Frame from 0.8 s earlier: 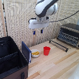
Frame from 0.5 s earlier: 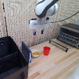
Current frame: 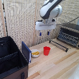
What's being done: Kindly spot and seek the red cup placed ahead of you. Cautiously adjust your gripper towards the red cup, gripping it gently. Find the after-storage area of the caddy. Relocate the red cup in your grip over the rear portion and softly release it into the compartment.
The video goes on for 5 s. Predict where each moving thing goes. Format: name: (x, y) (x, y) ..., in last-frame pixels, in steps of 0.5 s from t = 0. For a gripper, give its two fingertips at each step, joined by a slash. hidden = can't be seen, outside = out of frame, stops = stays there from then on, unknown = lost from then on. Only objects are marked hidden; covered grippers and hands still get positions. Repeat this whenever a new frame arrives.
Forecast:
red plastic cup: (47, 51) (47, 51) (47, 51) (47, 51) (47, 51) (48, 51) (47, 47) (47, 40) (44, 32) (38, 25) (33, 18)
gripper: (48, 35)/(41, 35) (54, 38)/(47, 38) (55, 43)/(48, 43) (55, 49)/(48, 49) (55, 52)/(48, 52) (53, 52)/(50, 52) (51, 47)/(51, 47) (50, 39)/(50, 39) (47, 31)/(47, 31) (42, 24)/(42, 24) (37, 17)/(36, 17)

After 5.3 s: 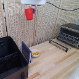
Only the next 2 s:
red plastic cup: (29, 14) (21, 12) (12, 14) (5, 20) (0, 29)
gripper: (33, 13)/(33, 13) (25, 10)/(25, 10) (16, 11)/(15, 11) (4, 14)/(4, 14) outside

